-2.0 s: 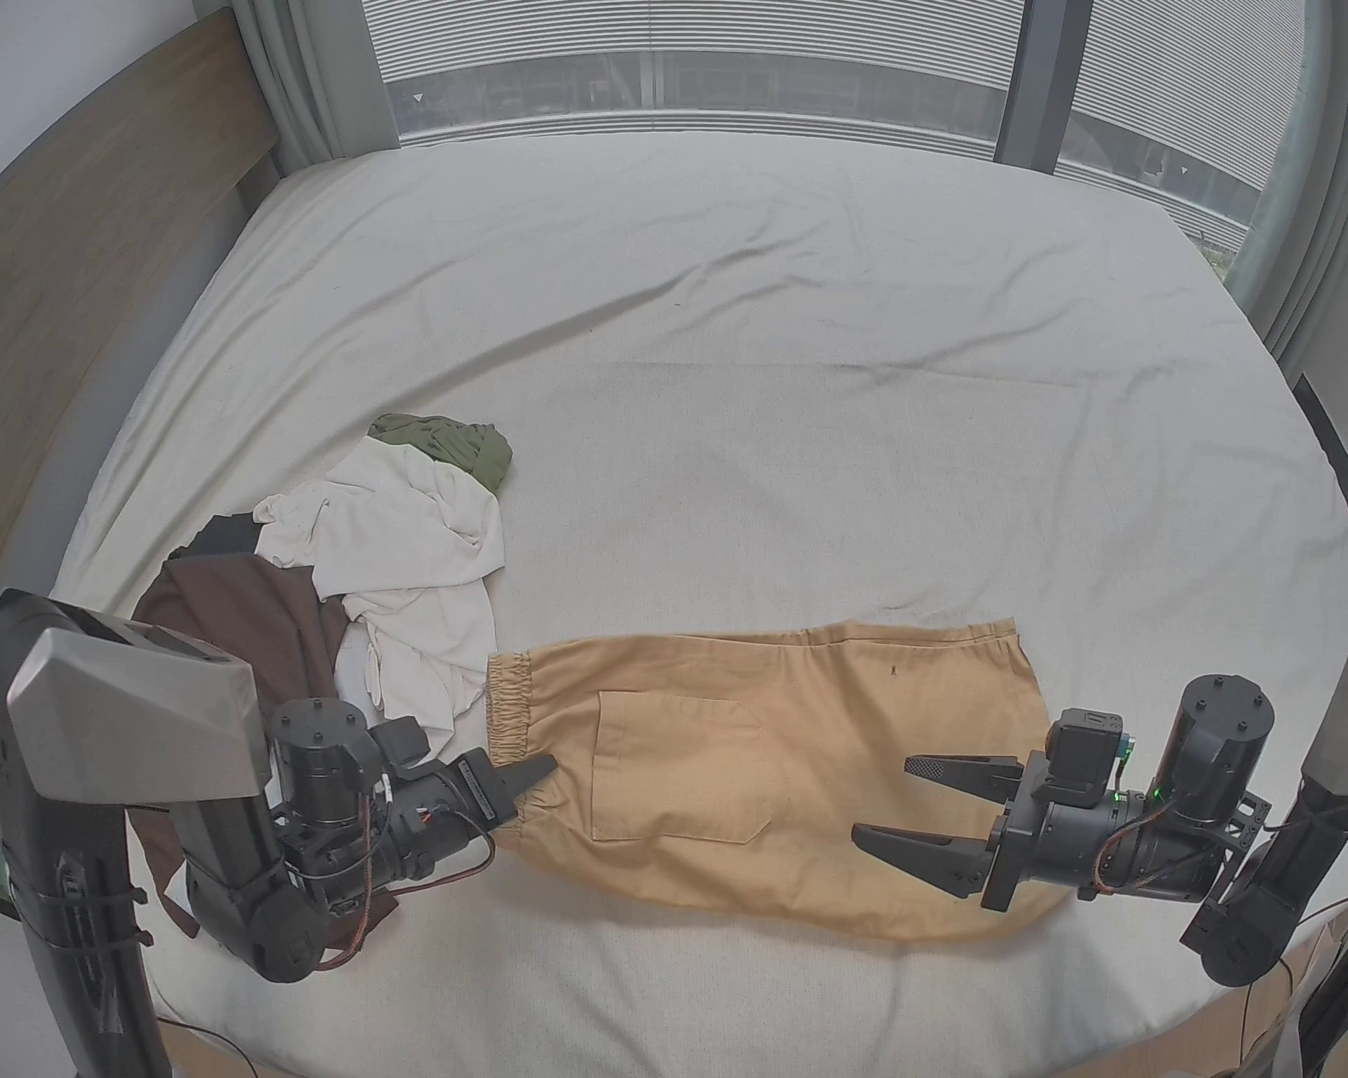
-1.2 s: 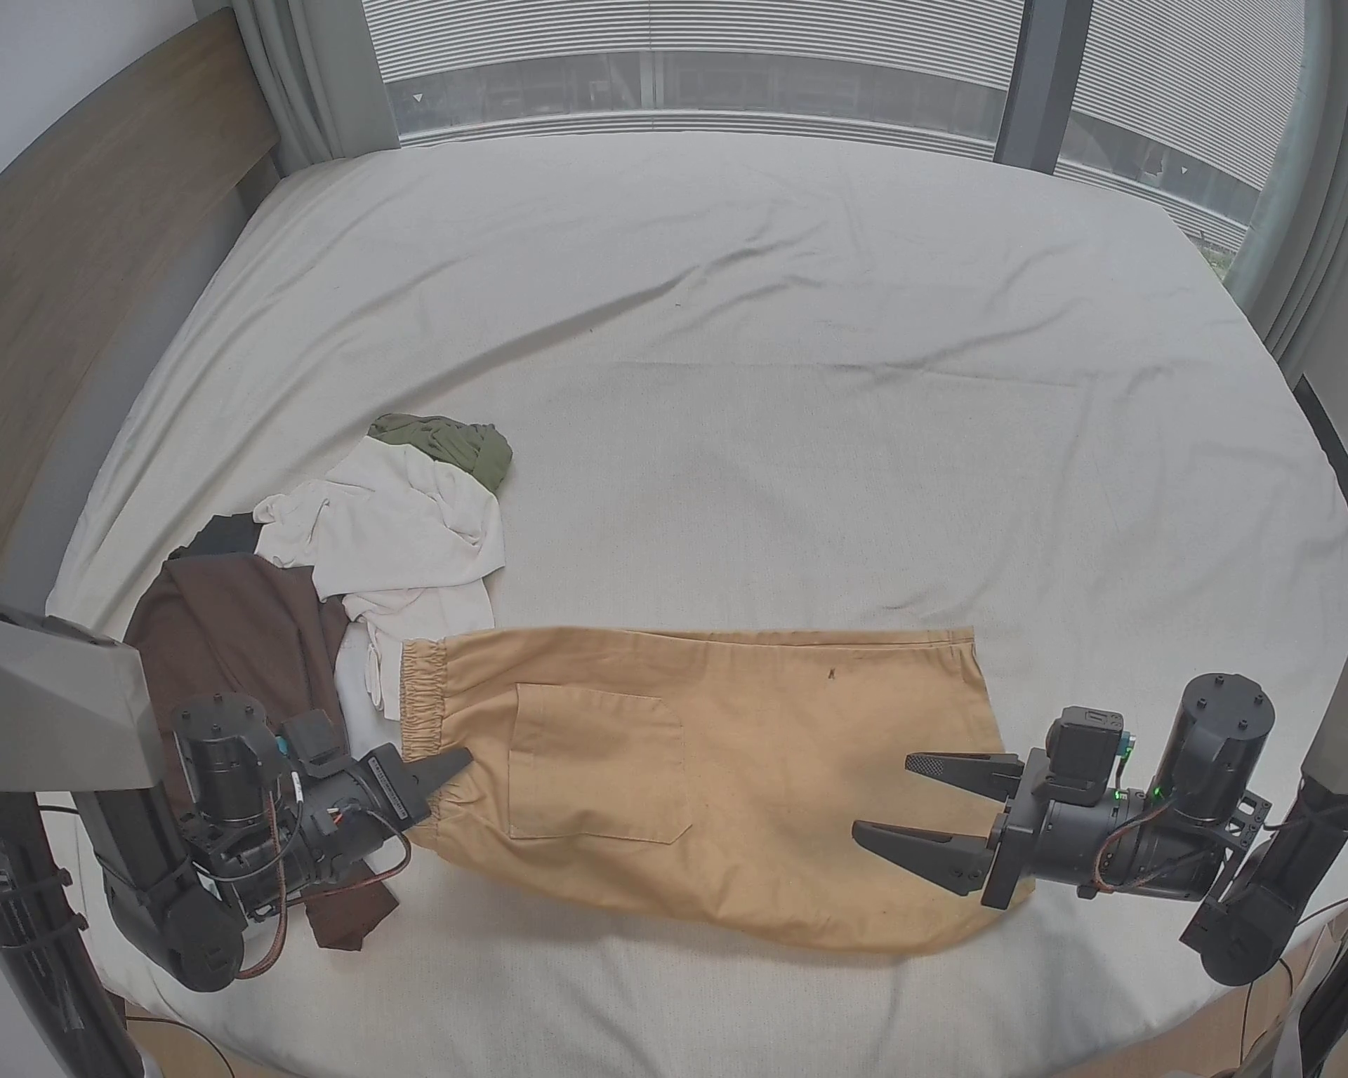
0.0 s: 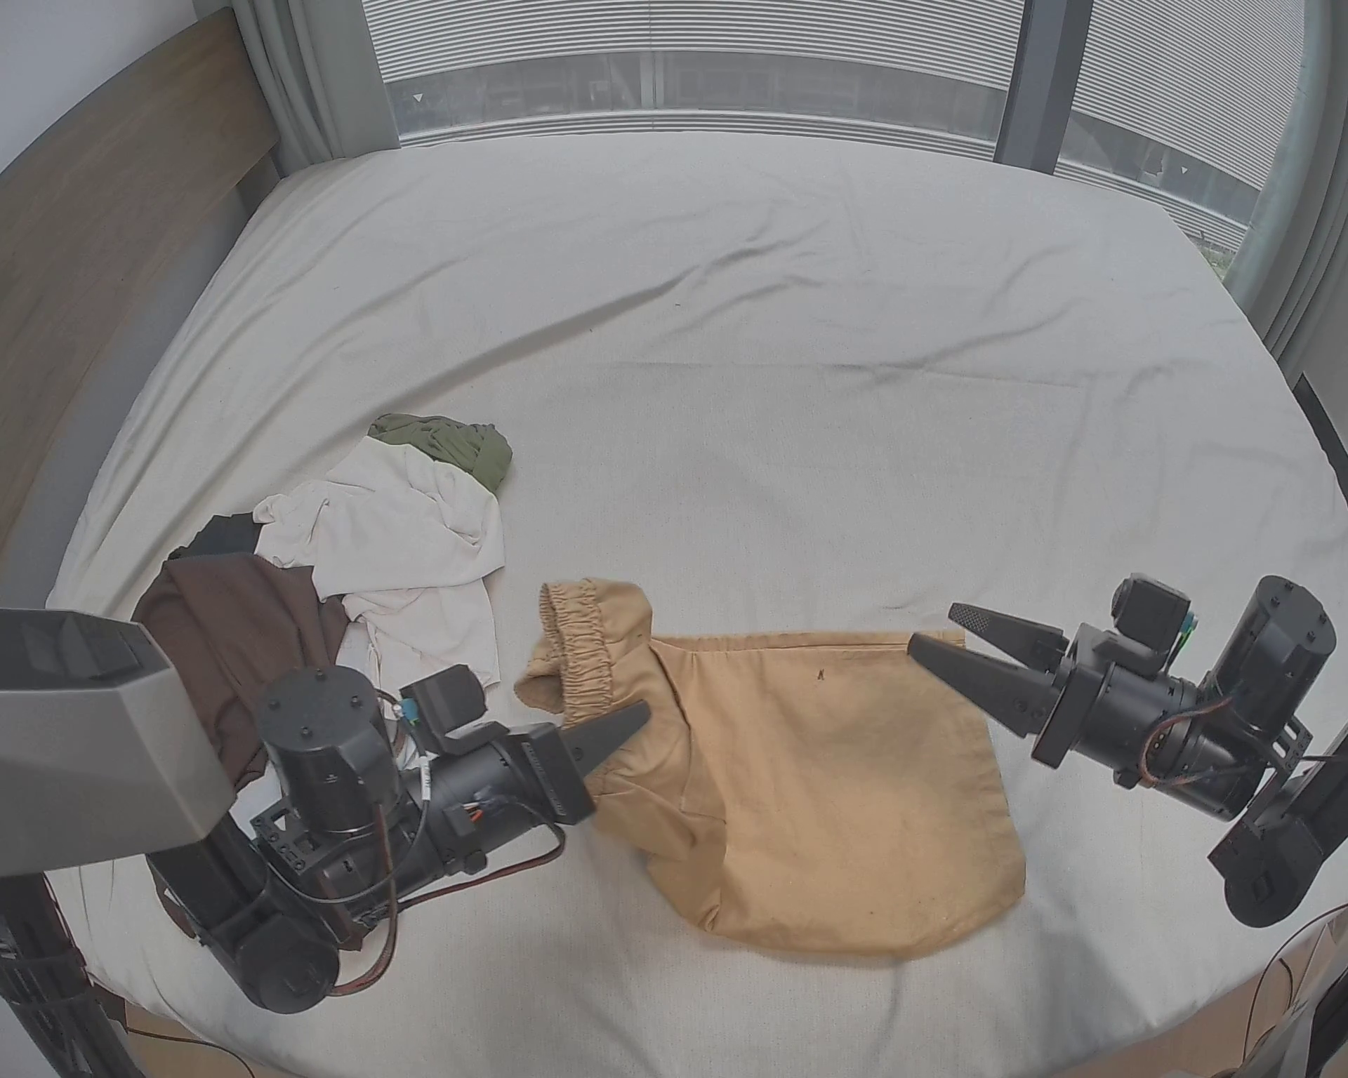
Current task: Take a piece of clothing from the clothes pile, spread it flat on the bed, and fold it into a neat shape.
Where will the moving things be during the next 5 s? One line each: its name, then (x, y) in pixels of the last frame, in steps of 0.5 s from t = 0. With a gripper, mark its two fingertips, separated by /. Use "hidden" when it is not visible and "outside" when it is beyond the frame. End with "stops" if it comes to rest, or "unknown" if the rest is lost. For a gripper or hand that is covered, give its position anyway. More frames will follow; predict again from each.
tan shorts: (796, 775) (833, 778) (856, 781) (861, 784) stops
robot's left gripper: (645, 709)/(656, 707) (759, 726)/(771, 725) (849, 756)/(862, 755) (873, 766)/(886, 765) (830, 772)/(934, 765) (757, 748)/(861, 737) (563, 709)/(647, 701) (497, 762)/(583, 798) (496, 784)/(582, 827) (498, 809)/(583, 852) (500, 810)/(585, 854)
robot's right gripper: (924, 624)/(963, 595) (964, 555)/(996, 538) (979, 531)/(1009, 521) (999, 507)/(1026, 501) (1004, 504)/(1030, 498) (1001, 513)/(1028, 506) (991, 551)/(1021, 538) (972, 682)/(1029, 637) (1007, 796)/(1068, 750) (987, 886)/(1041, 848) (963, 882)/(1009, 865)

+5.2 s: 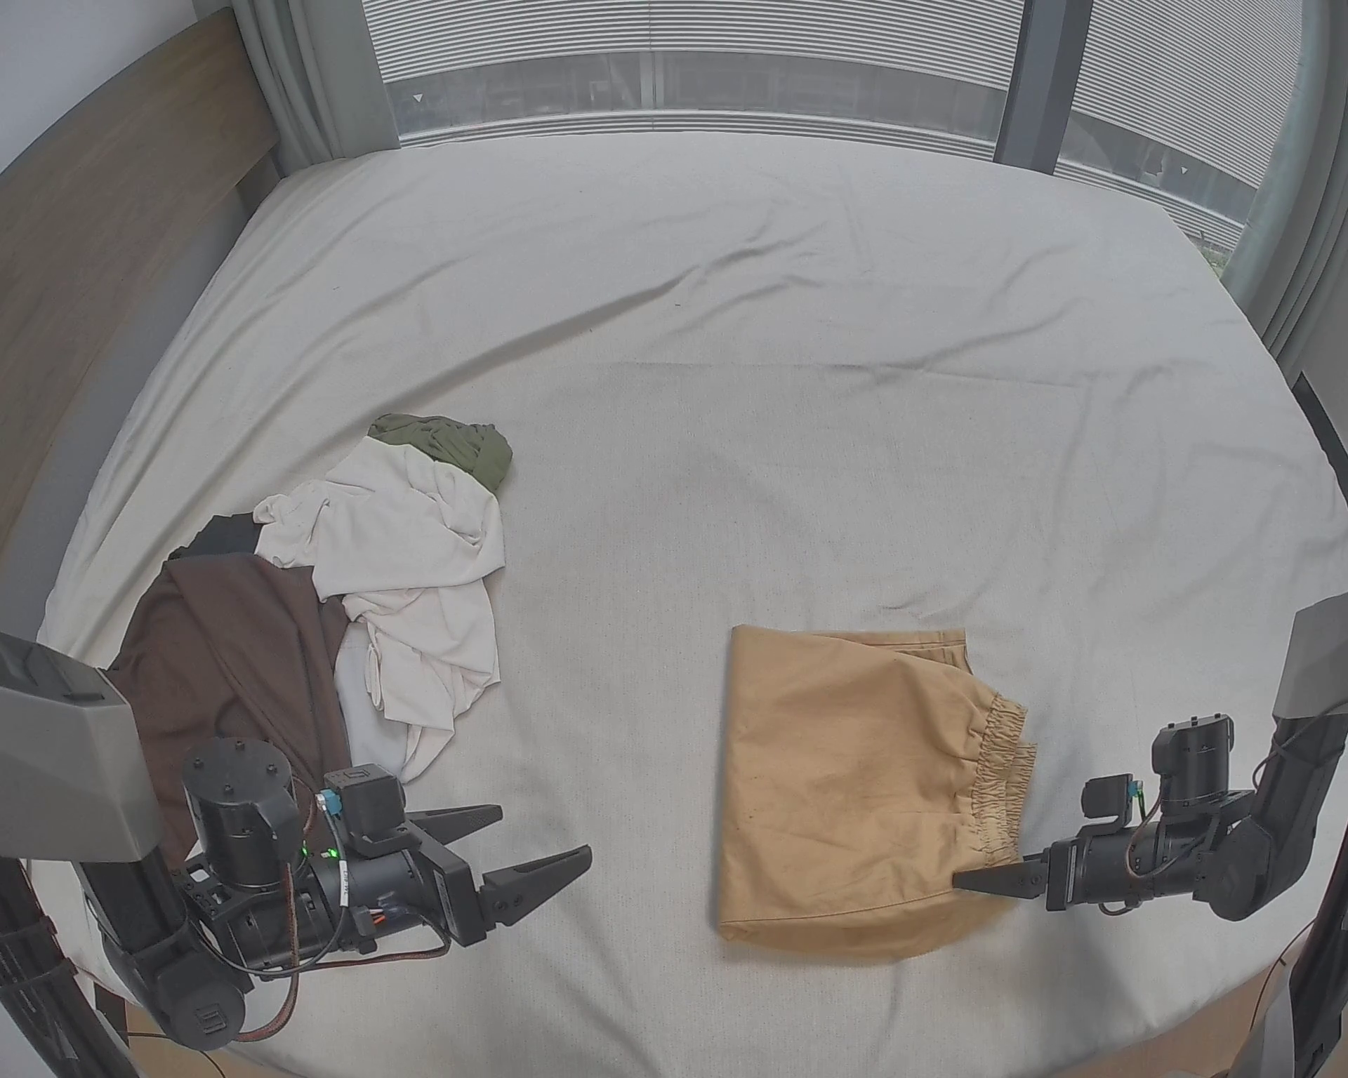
tan shorts: (868, 792) (868, 792) (853, 783) (821, 733) (793, 632) (758, 520) (720, 441) (703, 419) (720, 524) (737, 549) (735, 554)
robot's left gripper: (500, 810)/(586, 854) (499, 805)/(584, 849) (491, 788)/(575, 830) (480, 774)/(562, 810) (480, 775)/(562, 810) (479, 773)/(561, 806) (478, 768)/(559, 801) (480, 770)/(557, 802) (480, 770)/(556, 802) (479, 768)/(554, 800) (477, 758)/(551, 788)
robot's right gripper: (954, 876)/(999, 863) (944, 873)/(974, 863) (920, 816)/(926, 814) (878, 689)/(881, 688) (871, 547)/(874, 550) (837, 427)/(841, 434) (784, 359)/(789, 367) (754, 373)/(759, 380) (802, 535)/(808, 539) (816, 582)/(822, 586) (828, 544)/(862, 569)

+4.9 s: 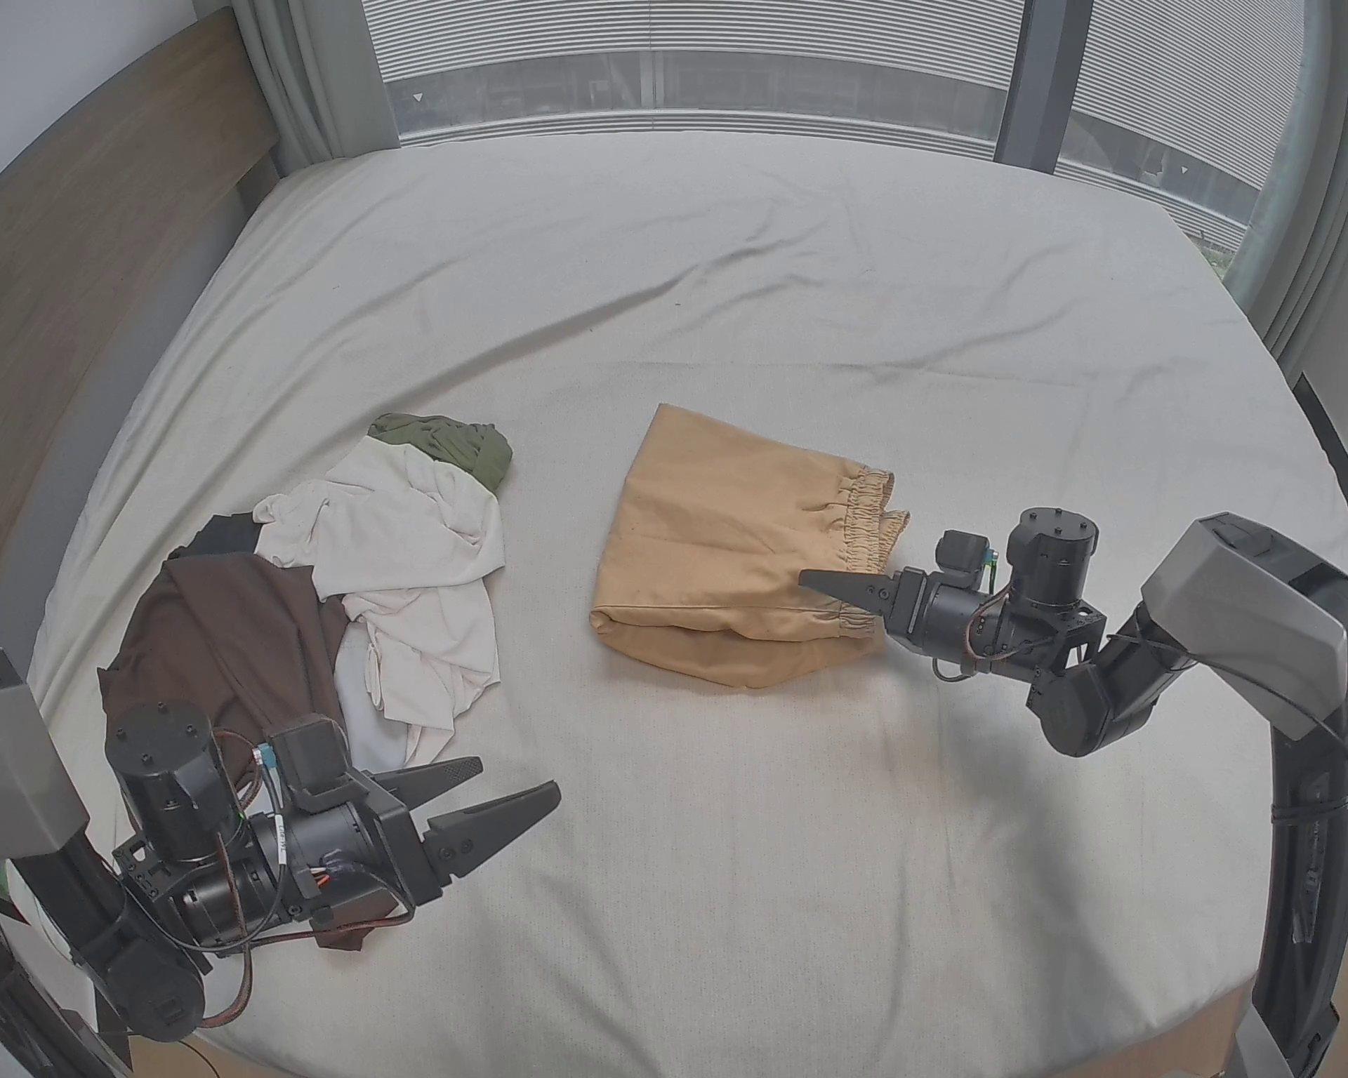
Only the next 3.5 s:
robot's left gripper: (478, 761)/(552, 791) (471, 727)/(541, 751) (394, 651)/(434, 691) (230, 745)/(262, 857) (149, 912)/(218, 1036) (80, 895)/(171, 977) (60, 899)/(156, 957) (59, 900)/(155, 956)
robot's right gripper: (809, 567)/(844, 591) (925, 404)/(951, 442) (1118, 369)/(1122, 390) outside (1311, 998)/(1306, 869) (1293, 880)/outside (1276, 898)/(1343, 838) (1293, 877)/outside

